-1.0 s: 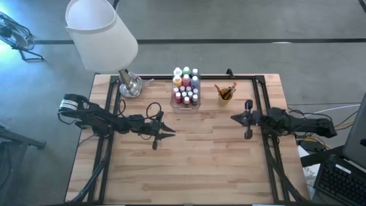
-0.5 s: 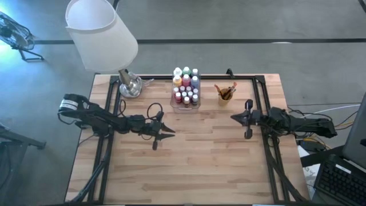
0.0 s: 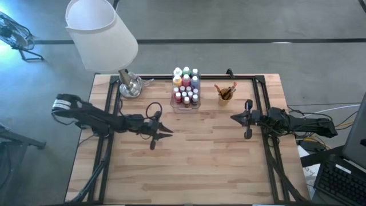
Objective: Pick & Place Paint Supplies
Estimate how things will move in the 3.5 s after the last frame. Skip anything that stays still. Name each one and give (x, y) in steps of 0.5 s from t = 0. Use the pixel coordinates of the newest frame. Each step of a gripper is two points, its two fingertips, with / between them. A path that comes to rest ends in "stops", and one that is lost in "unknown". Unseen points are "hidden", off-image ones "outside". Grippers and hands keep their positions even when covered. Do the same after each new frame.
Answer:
robot's left gripper: (174, 132)/(173, 135) (161, 129)/(161, 132) (151, 129)/(150, 132) (148, 128)/(147, 131) stops

